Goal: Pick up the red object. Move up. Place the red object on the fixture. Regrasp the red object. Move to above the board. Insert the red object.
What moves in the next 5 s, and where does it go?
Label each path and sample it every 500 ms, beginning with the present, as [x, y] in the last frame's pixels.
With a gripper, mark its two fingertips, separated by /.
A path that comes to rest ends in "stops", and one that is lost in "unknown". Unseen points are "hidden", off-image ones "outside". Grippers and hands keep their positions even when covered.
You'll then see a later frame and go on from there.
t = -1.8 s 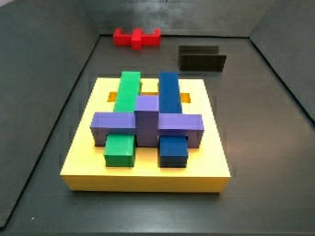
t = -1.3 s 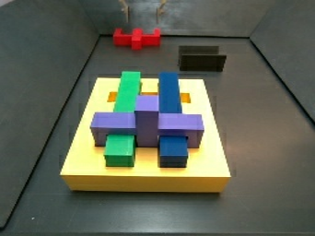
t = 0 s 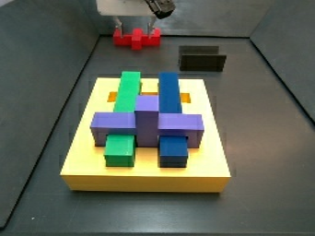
red three-pronged block: [137, 38] [136, 38] [135, 38] [134, 37] [134, 37] [135, 37] [135, 33] [136, 20] [146, 13] [155, 5] hidden
robot gripper: [122, 38]/[149, 38] [124, 41]/[146, 41] [126, 44]/[143, 44] [127, 46]/[139, 46] [127, 46]/[139, 47] [128, 45]/[140, 46] [128, 41]/[141, 41] [129, 27]/[142, 27] [139, 20]/[153, 20] [147, 11]/[161, 11] outside

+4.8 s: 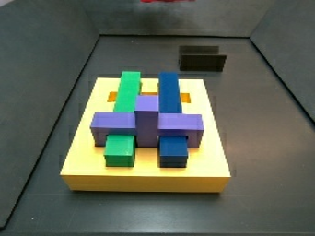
red three-pronged block: hidden [181, 0] [193, 3] [206, 13] [212, 26] [208, 41] [204, 47] stops
robot gripper: outside outside [185, 3]/[201, 1] [199, 12]/[215, 10] [205, 25]/[222, 23] [201, 41]/[217, 39] [195, 48]/[219, 46] [190, 48]/[224, 45] [191, 45]/[226, 43] [192, 42]/[227, 41] [192, 40]/[227, 39]

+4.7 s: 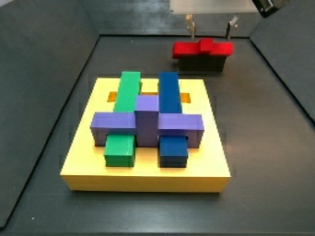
robot gripper: [192, 40]/[228, 40] [192, 40]/[227, 39] [191, 40]/[226, 38] [189, 46]/[224, 44] [189, 48]/[223, 47] [195, 50]/[215, 48] [196, 50]/[212, 49] [195, 49]/[212, 48] [196, 48]/[213, 48] outside outside

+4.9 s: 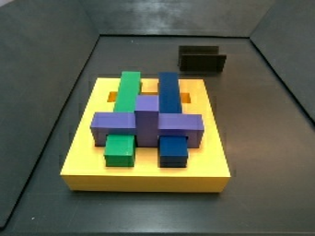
red three-pronged block: hidden hidden hidden hidden [155, 3] [156, 26] [153, 41] [149, 54] [149, 67] [149, 71] [149, 75]
robot gripper: outside outside outside outside outside [142, 19]/[171, 19] [139, 30]/[166, 30] [135, 44]/[160, 44] [137, 60]/[161, 60] [137, 65]/[161, 65] [137, 70]/[161, 70]

